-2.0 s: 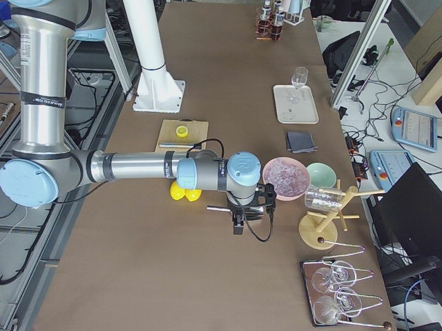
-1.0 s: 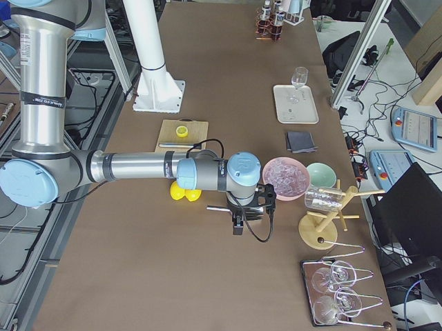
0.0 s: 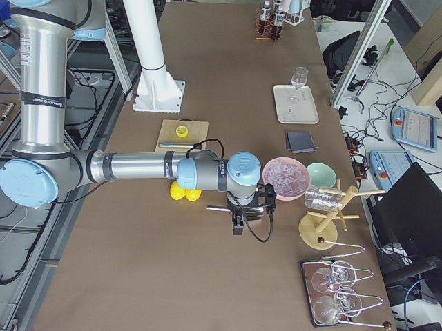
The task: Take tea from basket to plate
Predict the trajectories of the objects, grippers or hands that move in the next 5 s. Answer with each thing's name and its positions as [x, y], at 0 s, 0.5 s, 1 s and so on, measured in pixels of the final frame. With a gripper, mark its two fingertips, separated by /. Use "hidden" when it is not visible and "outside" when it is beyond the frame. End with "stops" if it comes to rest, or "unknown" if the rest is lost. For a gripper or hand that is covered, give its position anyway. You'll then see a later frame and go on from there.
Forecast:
copper wire basket: [269, 25] [265, 23] [262, 20] [259, 17] [262, 19] [257, 35] [250, 54] [241, 67] [231, 78] [226, 83] [227, 84]
tea bottle with white cap: [278, 24] [274, 23] [272, 21] [270, 18] [272, 19] [267, 35] [261, 54] [252, 68] [242, 79] [237, 85] [238, 86]
tea bottle with white cap: [264, 19] [261, 17] [257, 13] [254, 10] [257, 11] [252, 26] [245, 44] [237, 57] [227, 68] [223, 74] [224, 75]
tea bottle with white cap: [276, 13] [273, 12] [271, 9] [269, 6] [272, 6] [268, 21] [262, 38] [254, 51] [245, 62] [241, 68] [242, 69]
robot's left gripper: outside outside outside outside outside [265, 0]/[261, 0] [256, 18]/[252, 18] [247, 31]/[243, 31] [240, 40]/[236, 40] [241, 47]/[237, 47] [240, 47]/[236, 47]
robot's right gripper: [236, 205]/[237, 230] [236, 205]/[237, 230] [236, 205]/[237, 230] [236, 203]/[237, 227] [236, 203]/[237, 227] [236, 203]/[237, 226] [244, 197]/[246, 220] [265, 170]/[273, 191] [270, 129]/[280, 146] [274, 86]/[284, 101] [262, 77]/[272, 90]

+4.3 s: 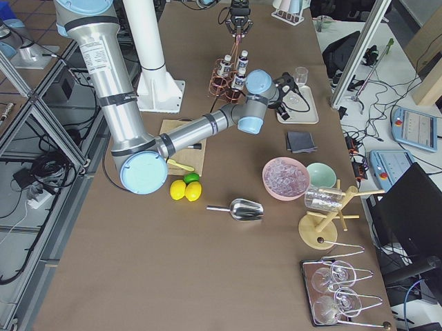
robot's right gripper: [275, 102]/[286, 118] [266, 79]/[276, 92] [258, 73]/[268, 86] [249, 68]/[259, 80] [246, 66]/[255, 76] [242, 67]/[251, 77] [241, 67]/[249, 77] [240, 68]/[248, 78] [243, 70]/[249, 78] [243, 68]/[249, 76] [243, 67]/[249, 74]

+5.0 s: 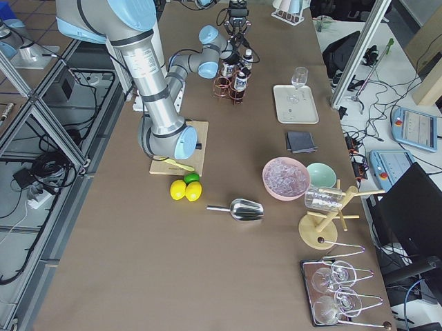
copper wire basket: [229, 84] [230, 84] [230, 85] [232, 85] [235, 85] [236, 84] [240, 78] [251, 60] [259, 47] [267, 35] [273, 30]
tea bottle with white cap: [240, 85] [240, 86] [240, 87] [247, 77] [256, 72] [268, 79] [282, 88] [302, 102] stops
tea bottle with white cap: [227, 74] [226, 75] [226, 75] [227, 76] [228, 77] [229, 75] [234, 69] [247, 53] [255, 38] [262, 24] [268, 22]
tea bottle with white cap: [246, 67] [245, 68] [244, 68] [243, 68] [243, 67] [245, 67] [250, 63] [261, 47] [268, 34] [275, 20] [282, 19]
robot's left gripper: [239, 46]/[235, 46] [239, 46]/[235, 46] [239, 46]/[235, 46] [239, 46]/[235, 46] [240, 46]/[235, 46] [240, 45]/[236, 45] [246, 37]/[242, 37] [259, 21]/[255, 22] [269, 3]/[265, 4] outside outside
robot's right gripper: [244, 66]/[249, 74] [242, 69]/[248, 76] [244, 71]/[247, 74] [248, 64]/[251, 68] [259, 46]/[262, 50] [274, 42]/[277, 47] [288, 67]/[292, 72] [309, 83]/[312, 89] [313, 82]/[315, 87] [310, 85]/[312, 89] [308, 86]/[310, 90]

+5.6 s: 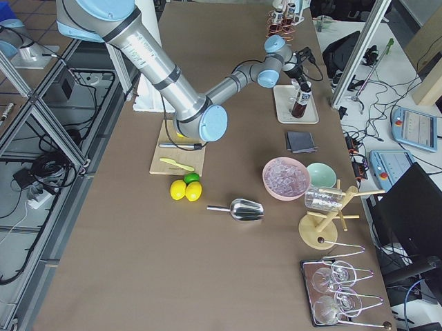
robot's right gripper: [304, 82]/[309, 91] [304, 77]/[309, 89] [300, 69]/[304, 79] [291, 91]/[297, 101] [266, 131]/[274, 145] [241, 177]/[247, 197] [230, 197]/[232, 219] [227, 203]/[226, 227] stops

